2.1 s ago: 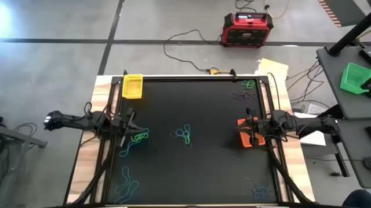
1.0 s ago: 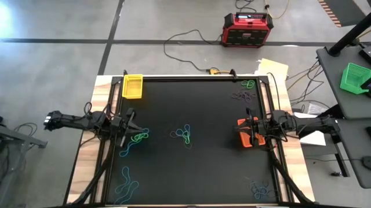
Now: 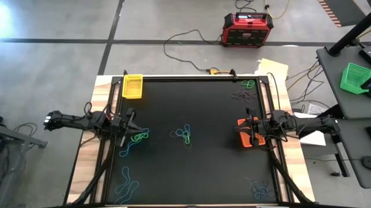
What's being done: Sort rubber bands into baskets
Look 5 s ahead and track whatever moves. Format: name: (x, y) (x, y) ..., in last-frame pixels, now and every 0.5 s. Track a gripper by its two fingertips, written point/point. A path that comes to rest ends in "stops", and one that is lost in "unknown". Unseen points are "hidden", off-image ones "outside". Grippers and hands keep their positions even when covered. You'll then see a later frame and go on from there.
left gripper: (144, 130)/(144, 131) (140, 126)/(140, 127) (136, 121)/(136, 123) (134, 114)/(134, 116) (154, 116)/(154, 119) (171, 120)/(171, 124) (176, 128)/(177, 138) (174, 131)/(175, 141) (173, 131)/(173, 141) (173, 133)/(173, 139) (174, 134)/(174, 136)

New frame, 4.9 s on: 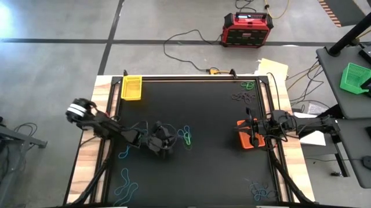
black rubber band: (182, 140) (179, 133) (163, 111) hidden hidden hidden hidden (134, 89) stops
left gripper: (173, 136)/(173, 138) (176, 128)/(176, 129) (163, 105)/(163, 106) (150, 97)/(151, 99) (137, 90)/(138, 91) (132, 87)/(132, 88) (134, 86)/(134, 87) (136, 86)/(137, 87) (136, 86)/(137, 87) (134, 87)/(135, 88) (133, 87)/(135, 88)

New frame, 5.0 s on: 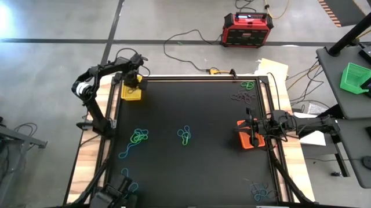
left gripper: (133, 87)/(135, 88) (129, 86)/(137, 89) (128, 84)/(137, 88) (136, 93)/(142, 99) (140, 128)/(139, 137) (132, 156)/(126, 164) (134, 164)/(128, 172) (148, 163)/(144, 173) (163, 152)/(163, 163) (172, 140)/(174, 150) (171, 140)/(173, 151)
right gripper: (235, 128)/(235, 129) (235, 128)/(235, 129) (235, 128)/(235, 129) (235, 128)/(235, 129) (235, 128)/(235, 129) (235, 128)/(235, 129) (235, 128)/(235, 129) (235, 128)/(235, 129) (235, 128)/(235, 129) (236, 123)/(236, 124) (237, 112)/(237, 114)

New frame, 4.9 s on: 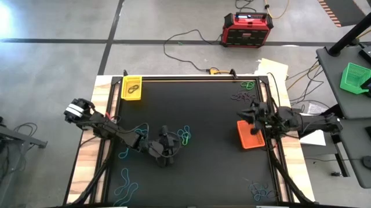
purple rubber band: (243, 97) hidden (243, 97) (243, 97) (243, 97) (243, 97) (243, 97) (243, 97) (239, 95) (234, 94) (225, 97)
left gripper: (171, 140)/(173, 151) (170, 139)/(172, 149) (170, 140)/(172, 150) (170, 140)/(172, 150) (170, 140)/(172, 150) (169, 140)/(170, 150) (166, 139)/(166, 150) (163, 139)/(163, 149) (156, 128)/(158, 138) (160, 124)/(163, 134) (174, 115)/(177, 124)
right gripper: (237, 113)/(237, 114) (233, 106)/(233, 109) (236, 95)/(232, 101) (238, 93)/(233, 99) (238, 93)/(233, 99) (237, 94)/(234, 99) (237, 95)/(234, 98) (236, 96)/(235, 98) (229, 95)/(229, 96) (222, 90)/(221, 91) (216, 91)/(216, 92)

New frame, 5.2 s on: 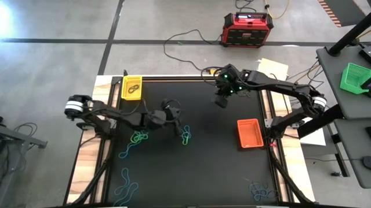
purple rubber band: (221, 98) (215, 103) (212, 110) (209, 112) (208, 114) (208, 114) (206, 113) (200, 112) (192, 110) (185, 107) (185, 107)
left gripper: (179, 110)/(182, 120) (190, 107)/(191, 117) (199, 108)/(198, 120) (205, 107)/(205, 118) (208, 107)/(208, 118) (207, 109)/(207, 114) (202, 107)/(202, 114) (186, 107)/(187, 117) (173, 109)/(174, 119) (166, 111)/(168, 120) (173, 112)/(174, 121)
right gripper: (215, 92)/(214, 94) (210, 96)/(209, 98) (206, 106)/(206, 107) (206, 108)/(206, 109) (206, 109)/(206, 110) (206, 109)/(206, 110) (204, 109)/(204, 110) (195, 105)/(195, 106) (188, 104)/(188, 105) (186, 106)/(186, 108) (188, 104)/(187, 111)

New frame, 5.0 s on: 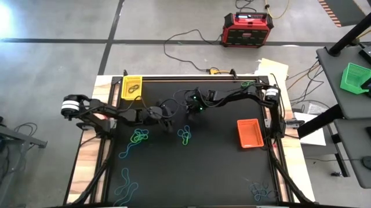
purple rubber band: (185, 107) (185, 107) (185, 107) (185, 107) (185, 107) (184, 107) (170, 107) hidden (133, 91) stops
left gripper: (173, 112)/(174, 121) (177, 104)/(178, 114) (180, 102)/(179, 112) (183, 102)/(182, 112) (183, 106)/(183, 108) (182, 106)/(182, 107) (170, 101)/(170, 102) (141, 90)/(141, 91) (133, 87)/(133, 88) stops
right gripper: (188, 104)/(187, 111) (191, 102)/(190, 111) (194, 101)/(193, 110) (196, 105)/(197, 114) stops

